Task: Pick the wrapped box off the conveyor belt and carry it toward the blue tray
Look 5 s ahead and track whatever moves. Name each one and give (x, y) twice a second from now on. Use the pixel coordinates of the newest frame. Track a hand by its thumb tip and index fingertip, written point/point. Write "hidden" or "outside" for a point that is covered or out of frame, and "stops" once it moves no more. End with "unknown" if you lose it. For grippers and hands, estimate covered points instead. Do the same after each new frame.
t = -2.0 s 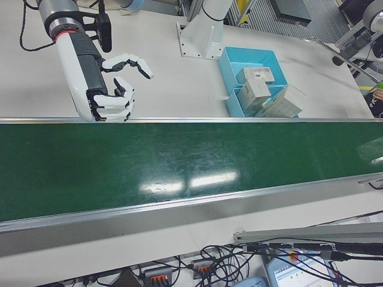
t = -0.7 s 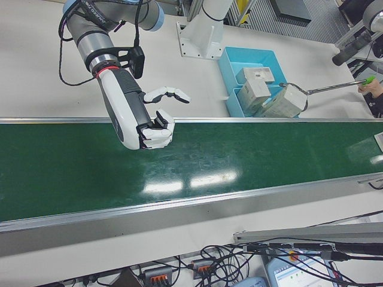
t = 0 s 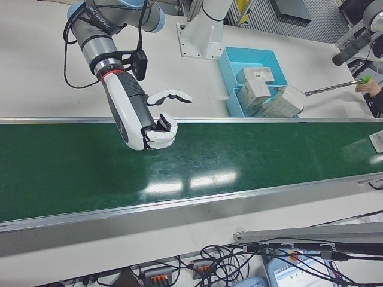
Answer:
wrapped white box: (381, 141) (380, 140) (378, 139) (376, 139) (372, 139) (369, 138) (365, 138) (361, 138) (357, 138) (353, 138) (349, 138)
wrapped white box: (284, 103) (290, 94) (297, 84) (279, 64) (266, 54) (262, 59) (259, 64) stops
wrapped white box: (253, 97) (253, 97) (253, 97) (253, 97) (253, 97) (253, 97) (253, 96) (255, 88) (259, 72) (264, 55) (255, 51)
metal reacher tool with green handle: (325, 90) (330, 85) (336, 80) (328, 66) (321, 62) (318, 72) (315, 83) (315, 83) (318, 72) (322, 61) (314, 58)
white five-fingered robot hand: (192, 101)/(163, 114) (193, 97)/(164, 110) (194, 94)/(166, 107) (192, 93)/(164, 106) (197, 96)/(170, 107) (212, 104)/(187, 112) (226, 111)/(204, 117) (234, 114)/(220, 127) (236, 112)/(235, 141) (238, 109)/(251, 156) (233, 112)/(247, 160)
human hand: (363, 81)/(356, 87) (365, 83)/(359, 88) (368, 85)/(361, 90) (365, 77)/(359, 81) (362, 74)/(356, 78) (361, 80)/(354, 83) (359, 85)/(353, 89) (360, 85)/(354, 89) (364, 81)/(357, 85) (368, 76)/(361, 80) (360, 75)/(353, 79)

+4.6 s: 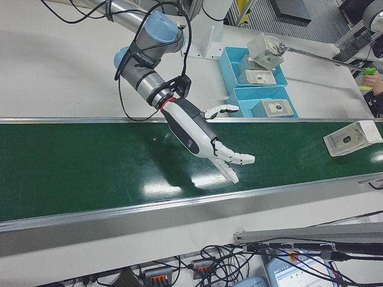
wrapped white box: (352, 138) (348, 138) (343, 139) (338, 139) (333, 139) (327, 139) (320, 139) (313, 140) (306, 140) (299, 140) (292, 140)
wrapped white box: (265, 51) (252, 51) (240, 51) (239, 53) stops
metal reacher tool with green handle: (323, 59) (311, 58) (300, 58) (306, 55) (312, 52) (313, 53) (309, 56) stops
white five-fingered robot hand: (239, 109)/(254, 159) (231, 113)/(244, 160) (223, 116)/(235, 160) (225, 109)/(235, 156) (227, 102)/(236, 153) (227, 99)/(236, 150) (228, 99)/(237, 150) (231, 104)/(241, 153) (234, 108)/(246, 156) (235, 112)/(248, 158) (234, 114)/(246, 159)
human hand: (369, 75)/(362, 79) (357, 75)/(350, 79) (346, 75)/(340, 79) (352, 74)/(346, 78) (358, 73)/(352, 77) (361, 73)/(355, 77) outside outside outside outside outside

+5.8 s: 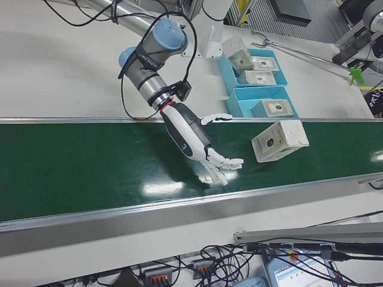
wrapped white box: (280, 141) (272, 141) (266, 141) (259, 141) (251, 141) (241, 141) (234, 139) (230, 135) (247, 114) (263, 94) (275, 83)
white five-fingered robot hand: (232, 117)/(243, 161) (231, 118)/(242, 161) (232, 118)/(243, 161) (232, 117)/(243, 161) (230, 117)/(241, 161) (228, 117)/(239, 161) (227, 117)/(237, 161) (229, 115)/(239, 158) (245, 95)/(254, 136) (260, 76)/(269, 114) (271, 67)/(281, 102)

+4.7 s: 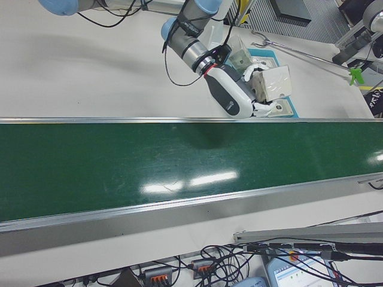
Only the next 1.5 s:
wrapped white box: (271, 84) (279, 82) (287, 80) (292, 78)
white five-fingered robot hand: (267, 67)/(276, 105) (274, 67)/(285, 99) (281, 67)/(294, 93) (285, 67)/(299, 90)

